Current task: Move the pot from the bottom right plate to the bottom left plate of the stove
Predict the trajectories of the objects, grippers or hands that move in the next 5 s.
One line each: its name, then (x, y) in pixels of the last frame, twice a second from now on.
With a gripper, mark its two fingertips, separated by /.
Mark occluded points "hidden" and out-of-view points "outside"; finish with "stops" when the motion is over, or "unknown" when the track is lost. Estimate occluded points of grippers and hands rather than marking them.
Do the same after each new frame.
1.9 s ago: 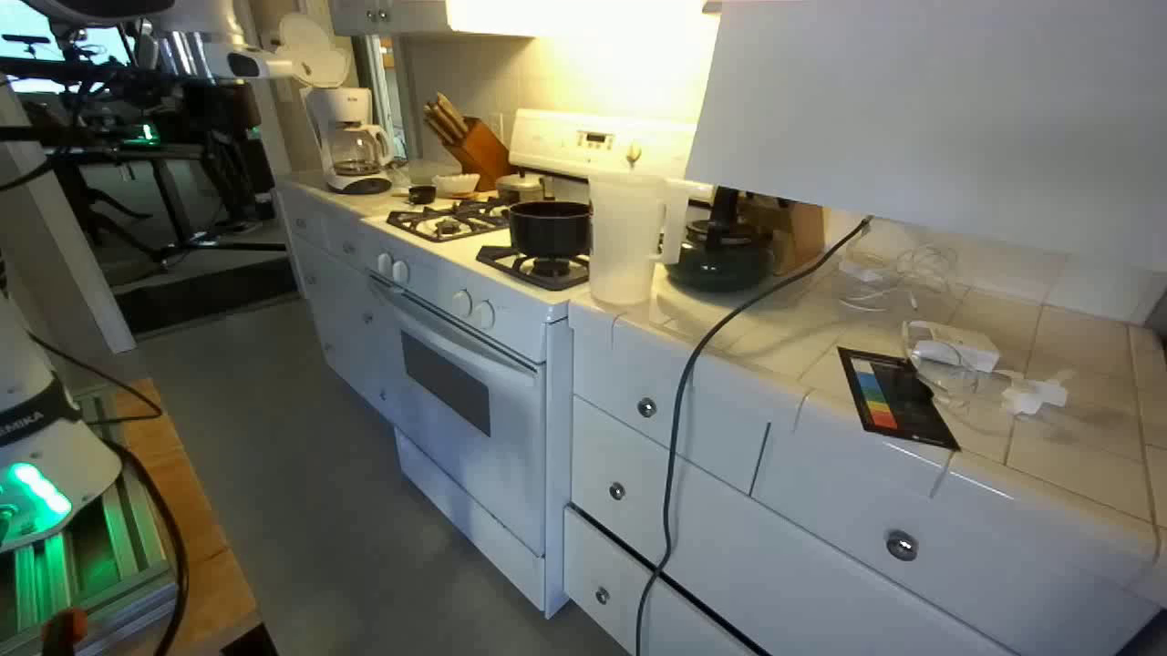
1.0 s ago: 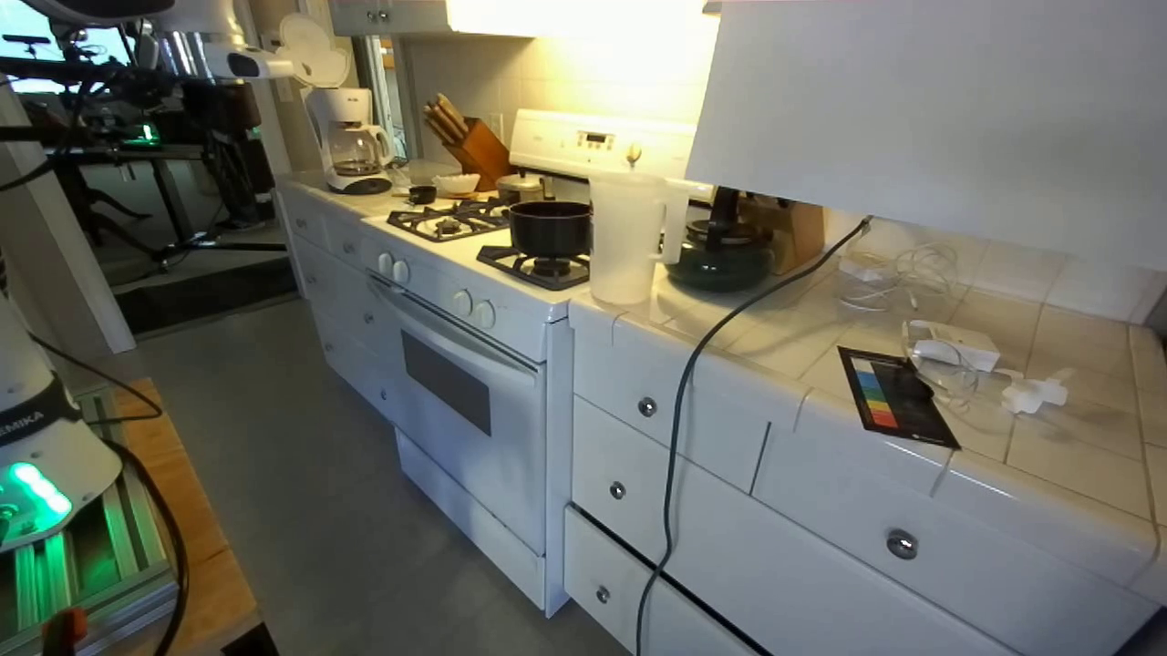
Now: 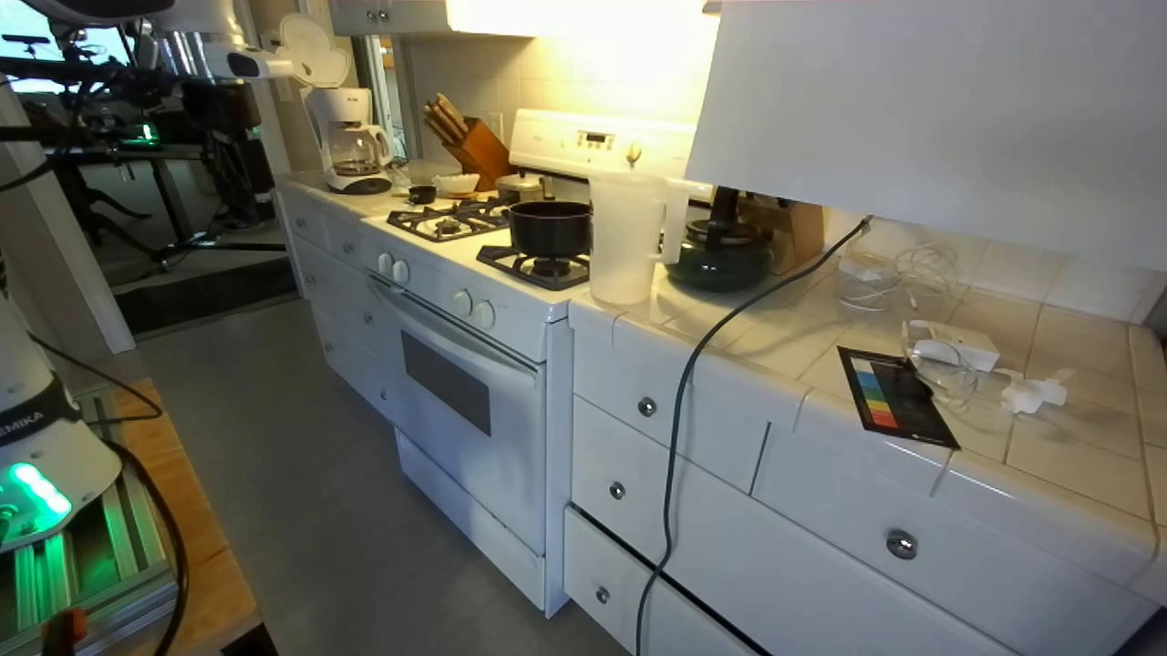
gripper: (269, 218)/(250, 206) (284, 214)/(265, 204) (366, 147)/(349, 146) (438, 129)/(433, 121) (473, 138)/(470, 126) (476, 141)/(480, 126) (505, 151)/(518, 133) (520, 186)/(535, 172) (540, 209)/(553, 193) (544, 224)/(556, 210) (549, 238)/(559, 228)

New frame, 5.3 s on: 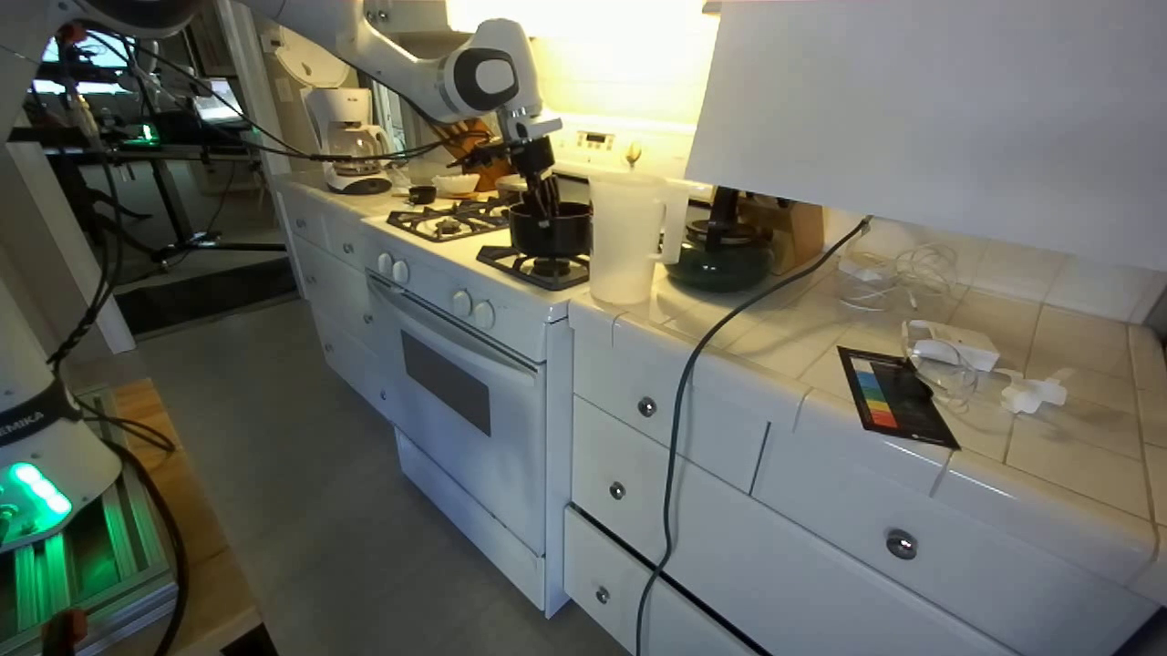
black saucepan: (551, 228) (554, 228) (551, 219) (530, 208) (501, 199) (473, 191) (458, 189) (450, 190) (444, 193) stops
gripper: (551, 238)/(557, 232) (551, 235)/(552, 234) (549, 232)/(550, 231) (532, 191)/(532, 191) (511, 174)/(510, 173) (489, 184)/(489, 184) (473, 184)/(472, 184) (467, 184)/(466, 183) (467, 197)/(467, 197) (467, 198)/(465, 197) (476, 179)/(466, 174)

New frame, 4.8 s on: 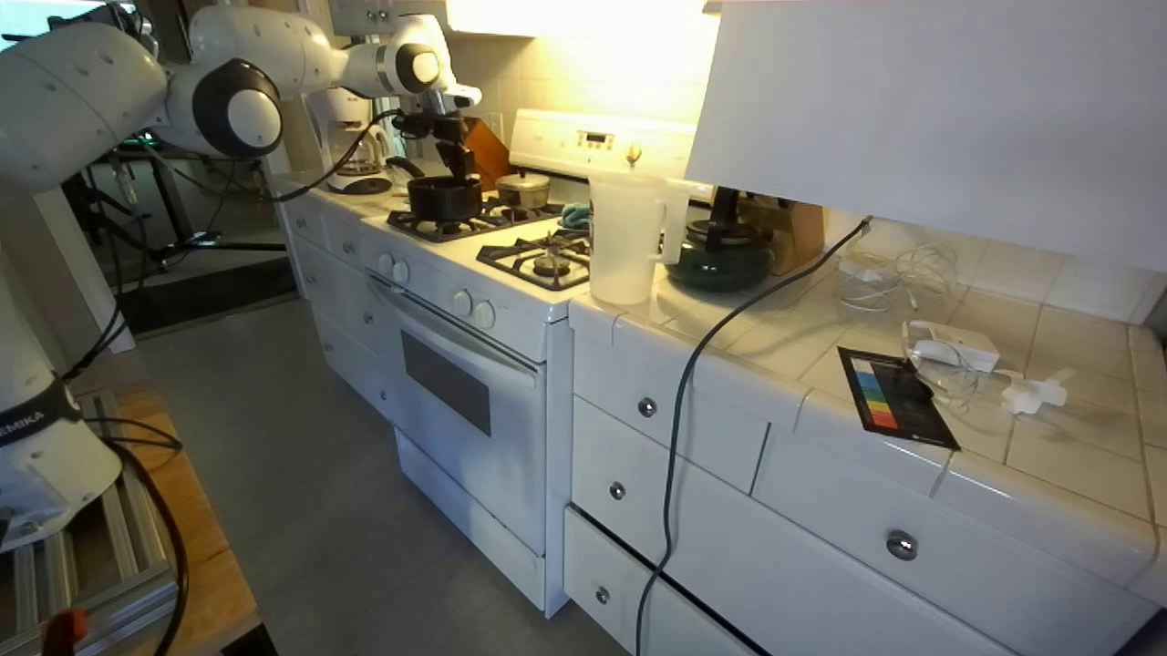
gripper: (470, 188)/(463, 185) (506, 153)/(494, 147) (551, 134)/(549, 129) (552, 135)/(560, 131) (547, 136)/(551, 133) (509, 149)/(503, 146) (480, 144)/(468, 146) (473, 133)/(453, 139) (474, 129)/(452, 134) (443, 141)/(418, 149) (384, 128)/(360, 140)

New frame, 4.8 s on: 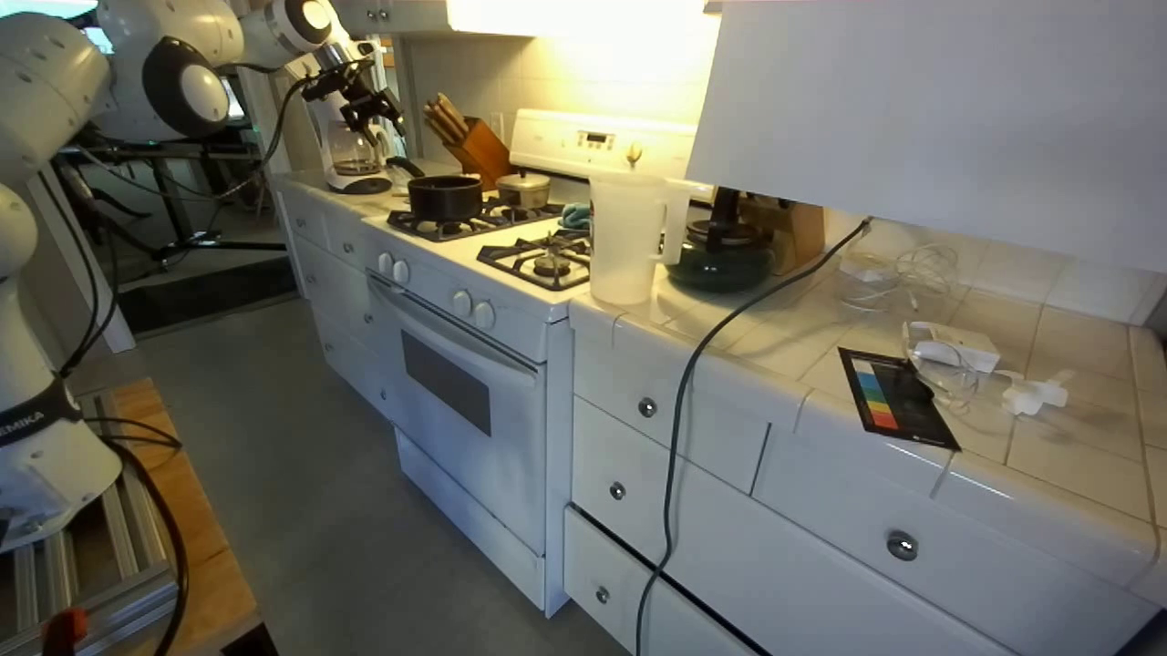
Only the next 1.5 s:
gripper: (403, 134)/(377, 144) (360, 124)/(341, 137) (310, 123)/(294, 140) (280, 122)/(273, 137)

